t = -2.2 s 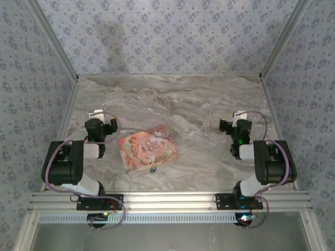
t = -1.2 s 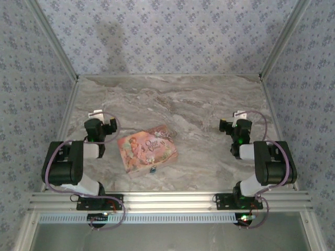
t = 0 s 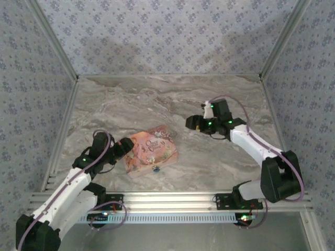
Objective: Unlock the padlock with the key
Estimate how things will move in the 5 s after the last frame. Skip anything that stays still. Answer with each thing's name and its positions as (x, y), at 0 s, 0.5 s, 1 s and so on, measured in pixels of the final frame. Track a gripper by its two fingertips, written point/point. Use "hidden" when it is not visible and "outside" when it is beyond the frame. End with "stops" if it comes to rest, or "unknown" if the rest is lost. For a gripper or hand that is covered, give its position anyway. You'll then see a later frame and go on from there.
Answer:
pink storybook box: (148, 151) (153, 145) (164, 132) (171, 124) (168, 125) (165, 125) stops
small blue padlock: (154, 169) (159, 163) (165, 150) (171, 141) (169, 142) (165, 143) stops
robot's left gripper: (121, 153)/(131, 144) (128, 154)/(137, 145) (138, 133)/(148, 126) (152, 119)/(162, 113) (142, 124)/(152, 117) (141, 124)/(152, 117) (136, 128)/(148, 122) (146, 142)/(158, 137) (144, 145)/(156, 140) stops
robot's right gripper: (186, 124)/(195, 127) (169, 137)/(176, 138) (177, 124)/(185, 126) (190, 117)/(197, 120) (181, 118)/(188, 120) (180, 119)/(190, 122) (198, 124)/(206, 127) (199, 131)/(206, 133) (196, 126)/(202, 128) (196, 129)/(202, 131) (199, 129)/(200, 130)

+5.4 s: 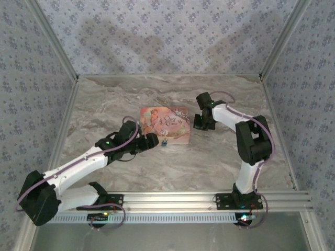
small silver key: (198, 130) (195, 126) (191, 122) (187, 118) (186, 117) (185, 118) stops
robot's left gripper: (145, 146)/(156, 140) (149, 137)/(161, 132) (166, 117)/(176, 116) (183, 117)/(187, 119) (186, 118)/(186, 119) (183, 120)/(184, 120) (183, 119)/(183, 119) (182, 120)/(183, 120) (181, 119)/(181, 119) (182, 120)/(185, 122) (186, 121)/(187, 122)
robot's right gripper: (200, 128)/(200, 128) (201, 115)/(202, 115) (191, 114)/(192, 114) (187, 117)/(187, 117) (187, 116)/(187, 116) (187, 117)/(187, 117) stops

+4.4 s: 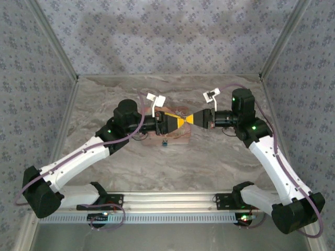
robot's left gripper: (180, 119)/(183, 121) (186, 121)/(187, 122) (185, 122)/(186, 122) (184, 122)/(185, 122) (184, 121)/(186, 122) (186, 121)/(187, 122) (186, 121)/(186, 121) (185, 123)/(185, 123) (185, 126)/(185, 126) (186, 127)/(186, 127) (185, 127)/(186, 128)

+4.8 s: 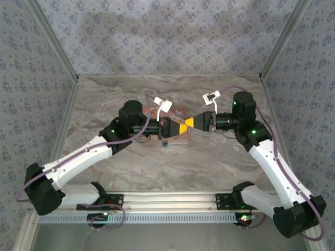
robot's left gripper: (186, 127)/(186, 127) (185, 126)/(185, 126) (184, 127)/(184, 127) (186, 128)/(186, 128) (184, 128)/(184, 128) (180, 123)/(182, 124) (185, 124)/(186, 126) (187, 125)/(187, 125) stops

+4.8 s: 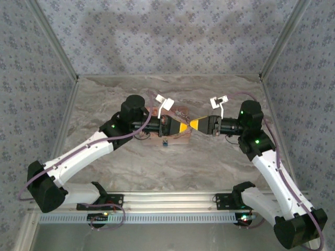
small silver key: (190, 127) (190, 127) (190, 127) (190, 128) (189, 128) (189, 126) (188, 119) (185, 110) hidden hidden hidden
robot's left gripper: (186, 127)/(186, 127) (187, 128)/(187, 128) (187, 126)/(187, 126) (187, 128)/(187, 128) (186, 128)/(186, 128) (184, 127)/(186, 128) (161, 138)/(171, 140) (151, 148)/(165, 149) (152, 144)/(167, 146) (160, 139)/(174, 143) (165, 141)/(178, 145)
robot's right gripper: (191, 124)/(191, 123) (190, 126)/(190, 126) (191, 127)/(192, 125) (190, 125)/(191, 124) (190, 126)/(190, 126) (190, 127)/(190, 127) (193, 118)/(193, 118) (182, 102)/(183, 102) (179, 95)/(179, 95) (179, 98)/(179, 98) (179, 101)/(180, 101)

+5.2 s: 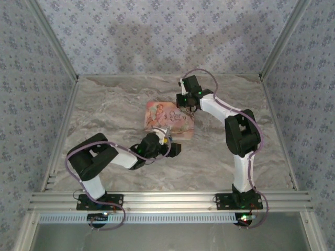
pink storybook box: (169, 121) (171, 120) (173, 120) (173, 120) (176, 119) (179, 118) (180, 118) (177, 117) (174, 116) (172, 116) (167, 116)
small blue padlock: (170, 138) (174, 137) (176, 137) (175, 137) (176, 136) (180, 134) (180, 134) (178, 134) (173, 133) (172, 133) (169, 134)
robot's left gripper: (168, 140)/(181, 144) (171, 139)/(182, 143) (174, 139)/(184, 143) (175, 138)/(185, 142) (169, 139)/(180, 141) (176, 138)/(186, 140) (175, 138)/(186, 140) (176, 137)/(186, 139) (177, 137)/(187, 139) (169, 137)/(179, 138) (168, 135)/(180, 136)
robot's right gripper: (180, 101)/(180, 101) (179, 101)/(179, 101) (179, 101)/(179, 101) (179, 101)/(180, 101) (179, 101)/(179, 101) (179, 101)/(179, 101) (200, 100)/(200, 100) (207, 116)/(207, 116) (202, 122)/(202, 122) (202, 121)/(202, 121) (195, 123)/(196, 123)

